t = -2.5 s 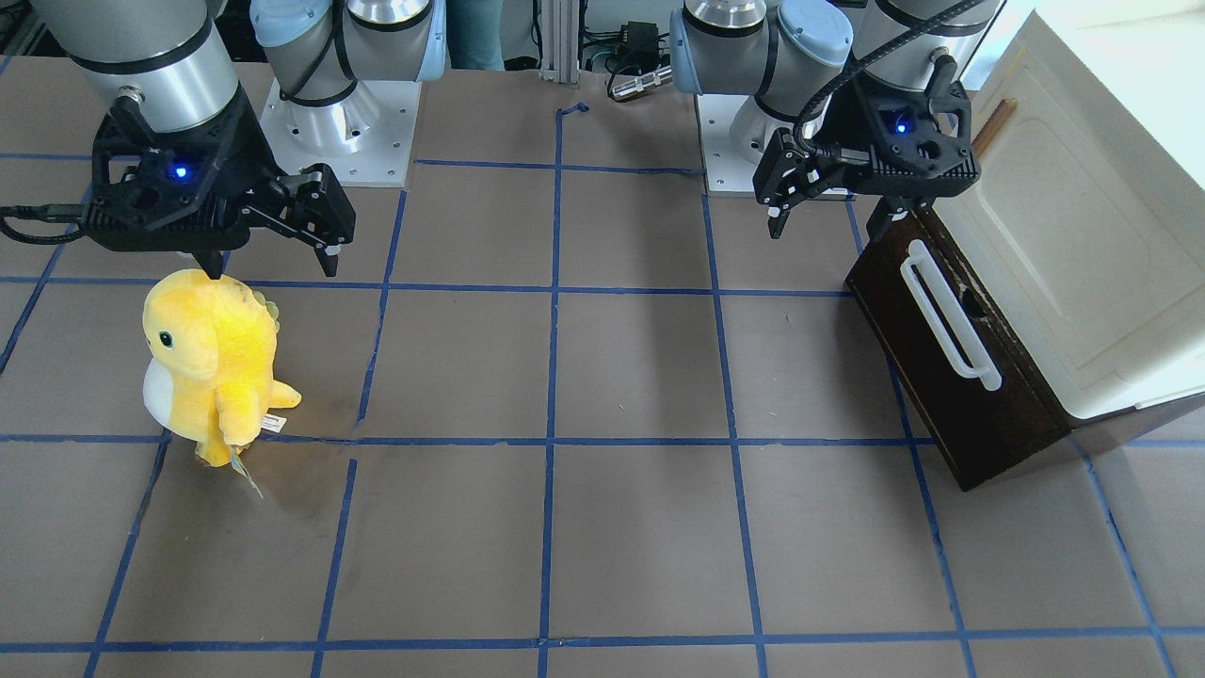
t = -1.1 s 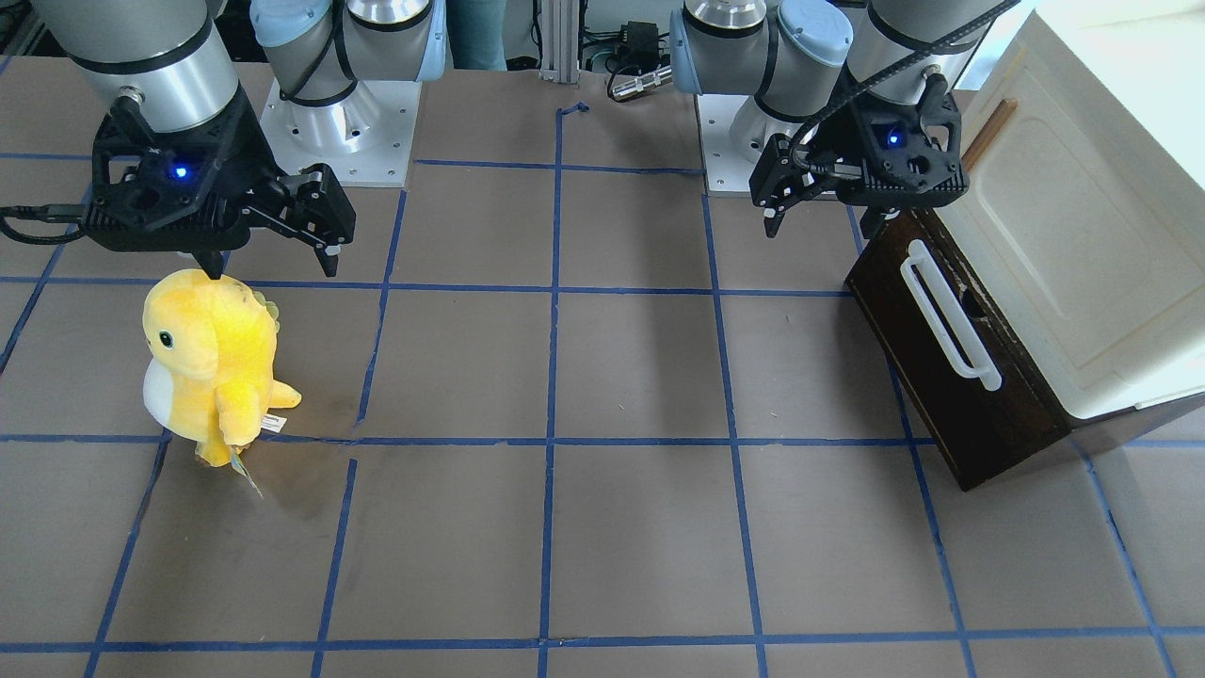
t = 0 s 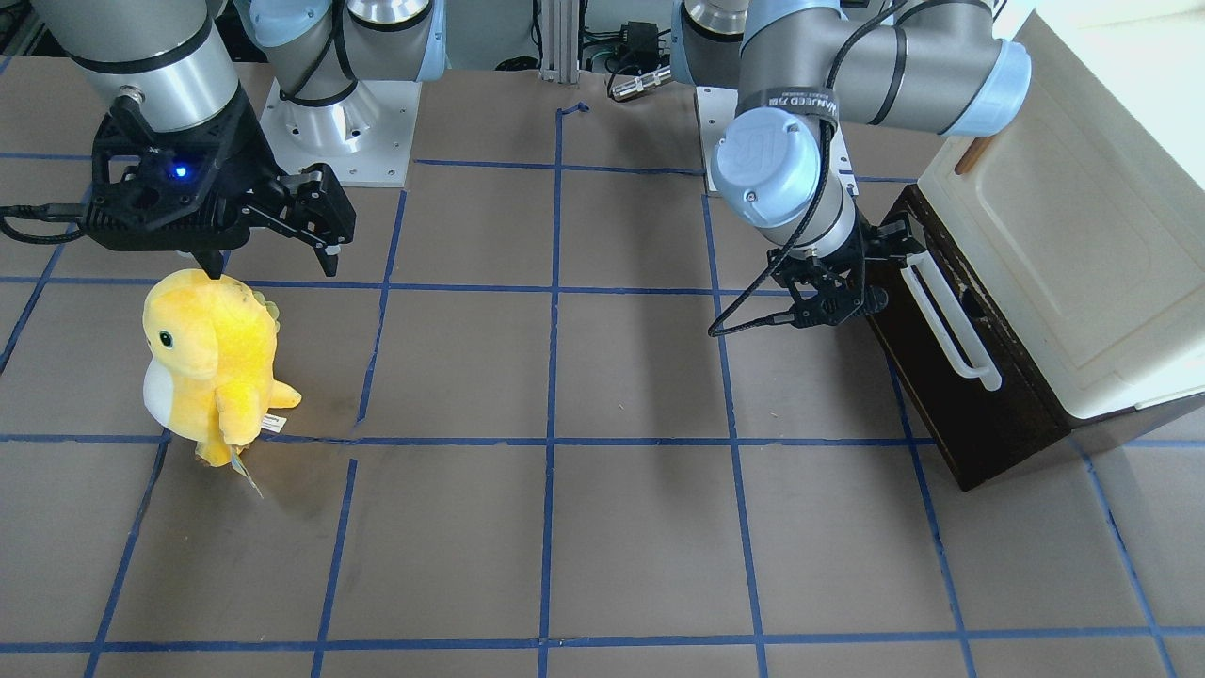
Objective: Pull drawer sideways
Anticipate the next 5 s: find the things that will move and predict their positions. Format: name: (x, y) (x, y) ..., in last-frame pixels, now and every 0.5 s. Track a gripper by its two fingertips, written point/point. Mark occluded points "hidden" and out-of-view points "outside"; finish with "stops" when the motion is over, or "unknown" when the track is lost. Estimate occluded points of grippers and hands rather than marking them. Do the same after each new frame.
dark brown drawer with white handle: (1041, 316) (1041, 316) (1041, 316) (1041, 316) (1041, 316) (1040, 317) (1037, 317) (1033, 318) (1028, 319) (1020, 321) (1012, 322)
robot's left gripper: (899, 261)/(823, 281) (927, 280)/(862, 303) (945, 309)/(887, 325) (958, 313)/(901, 325) (967, 313)/(914, 325) (955, 318)/(935, 323) (951, 320)/(936, 324) (946, 321)/(931, 324) (936, 320)/(922, 323) (931, 321)/(916, 324) (918, 323)/(904, 325)

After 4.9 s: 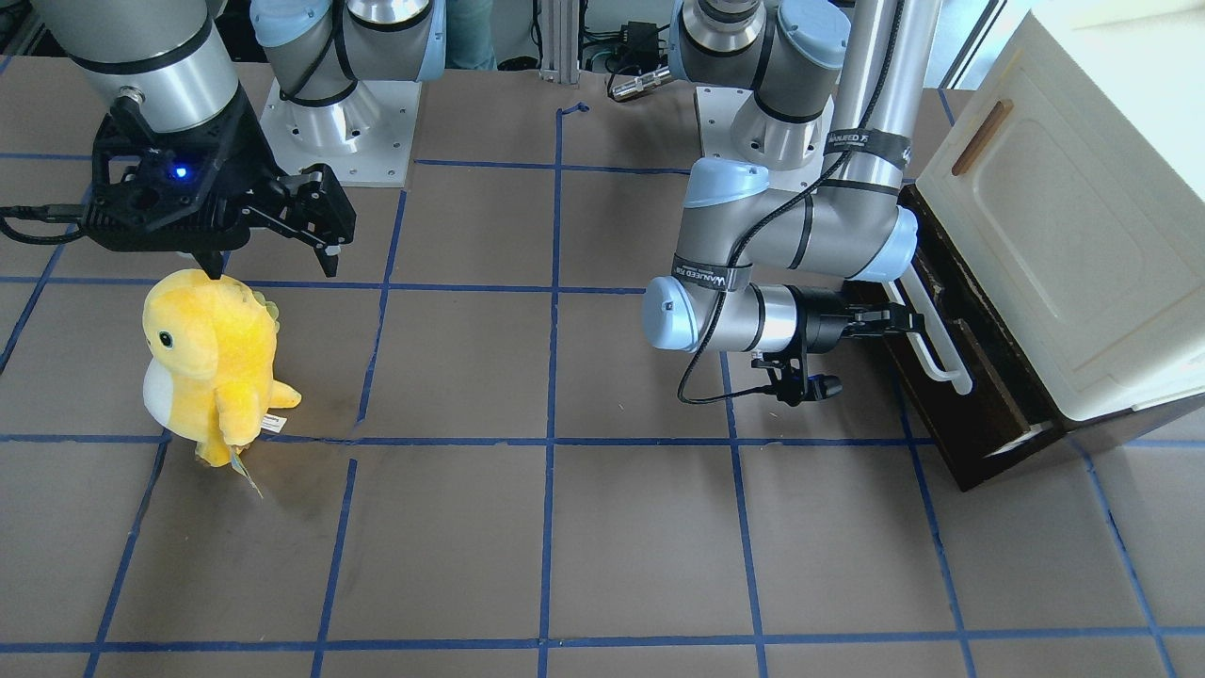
dark brown drawer with white handle: (1015, 322) (1006, 323) (1000, 324) (1000, 324) (1000, 324) (1000, 324) (1000, 324) (1000, 324) (1000, 324) (988, 327) (975, 330)
robot's left gripper: (923, 322)/(908, 325) (909, 324)/(895, 327) (906, 325)/(892, 327) (906, 325)/(892, 327) (911, 323)/(888, 327) (921, 321)/(869, 329) (931, 325)/(892, 331) (920, 328)/(905, 330) (914, 330)/(899, 332) (899, 331)/(884, 334) (889, 332)/(875, 334)

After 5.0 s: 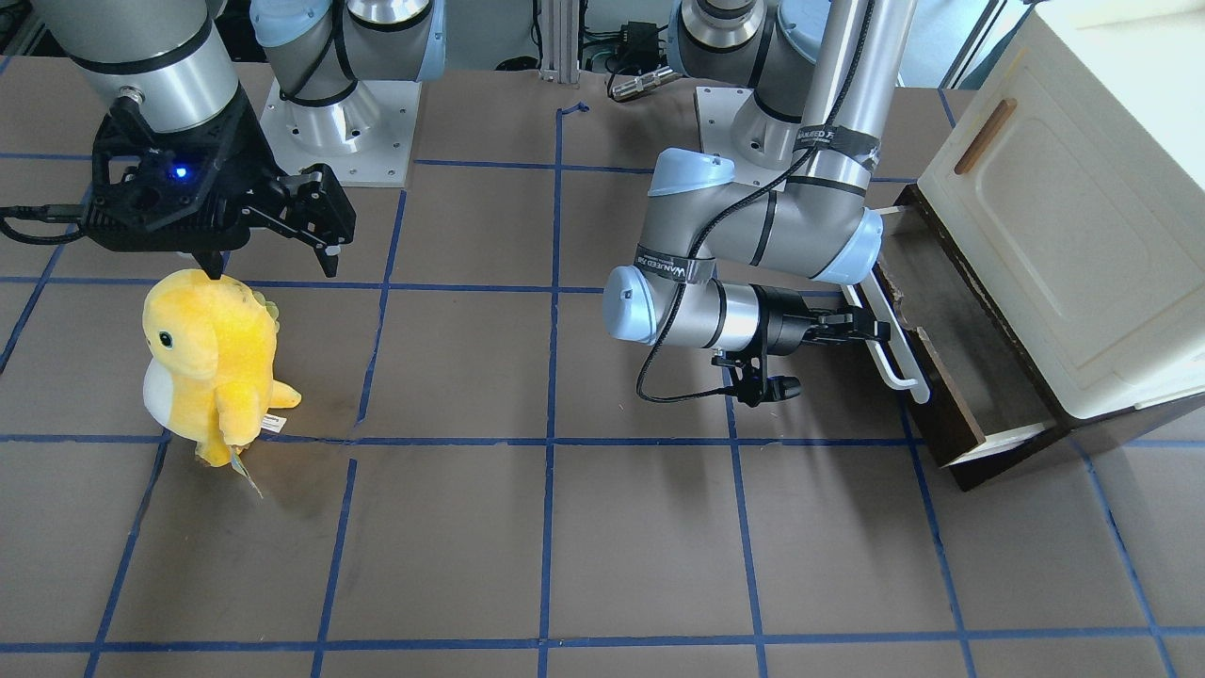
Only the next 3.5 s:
robot's left gripper: (889, 332)/(875, 334) (881, 333)/(867, 335) (876, 332)/(860, 335) (875, 322)/(821, 333) (824, 290)/(751, 296) (776, 228)/(692, 231) (784, 207)/(697, 202) (839, 192)/(751, 186)

